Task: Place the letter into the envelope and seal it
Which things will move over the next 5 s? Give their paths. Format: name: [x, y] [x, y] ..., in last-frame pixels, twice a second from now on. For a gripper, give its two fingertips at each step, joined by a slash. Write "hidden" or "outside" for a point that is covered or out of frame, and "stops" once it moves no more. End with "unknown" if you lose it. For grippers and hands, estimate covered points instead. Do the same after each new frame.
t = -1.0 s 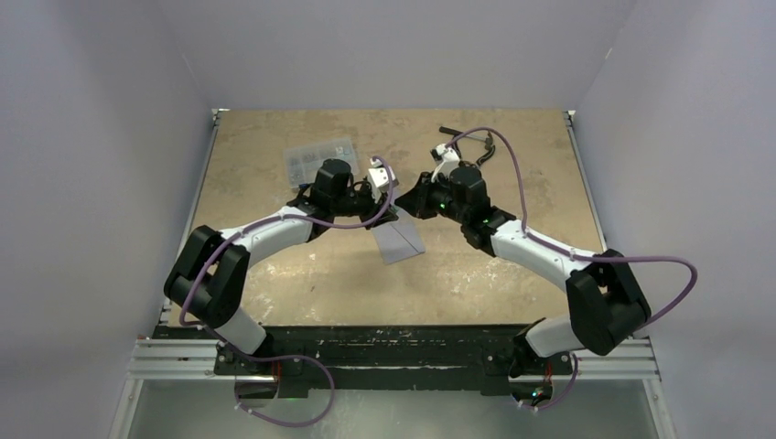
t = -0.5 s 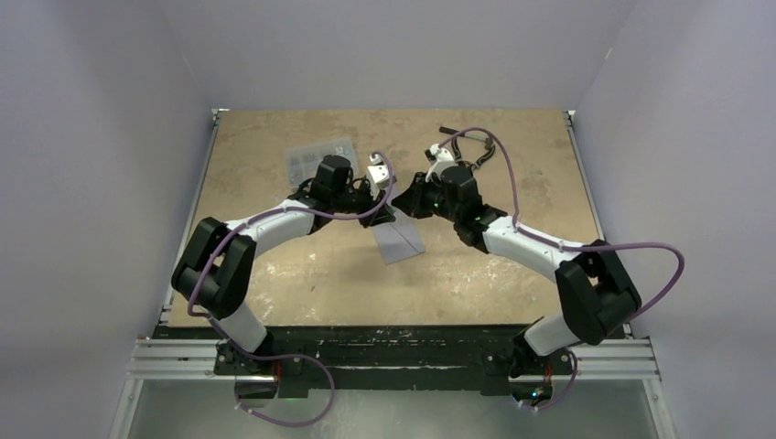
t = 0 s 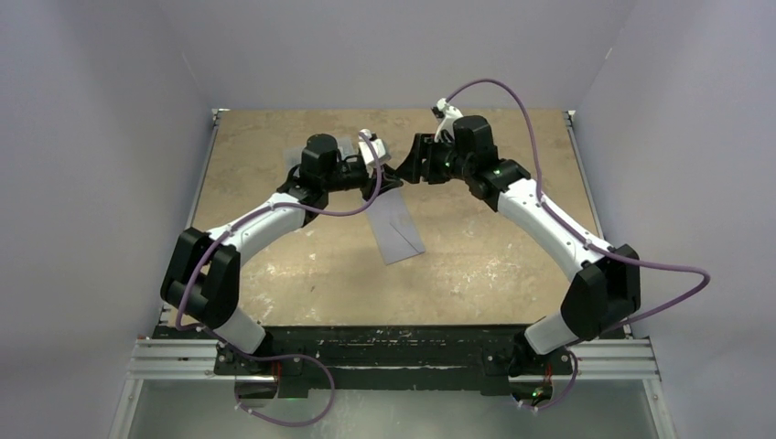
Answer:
robot's left gripper: [400, 175]/[402, 181] [402, 172]/[404, 178] [402, 177]/[403, 183] [400, 180]/[402, 186] [394, 186]/[395, 192] [381, 183]/[382, 187] [374, 170]/[376, 175] [362, 174]/[364, 179] [348, 185]/[351, 190] stops
robot's right gripper: [399, 172]/[417, 171] [406, 169]/[419, 168] [401, 174]/[412, 173] [403, 175]/[406, 174] [394, 185]/[395, 185] [381, 183]/[383, 183] [375, 163]/[389, 162] [392, 153]/[412, 154] [426, 183]/[446, 188] [433, 185]/[453, 189] [433, 190]/[453, 195]

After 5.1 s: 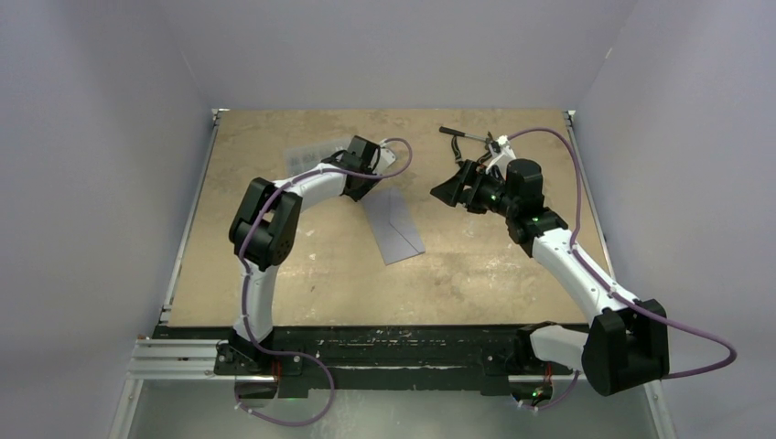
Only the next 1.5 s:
robot's left gripper: [348, 183]/[357, 193] [319, 129]/[351, 145] [232, 151]/[280, 146] [163, 164]/[221, 150]
robot's right gripper: [433, 190]/[453, 195] [438, 184]/[459, 190] [511, 125]/[546, 139] [571, 112]/[616, 134]

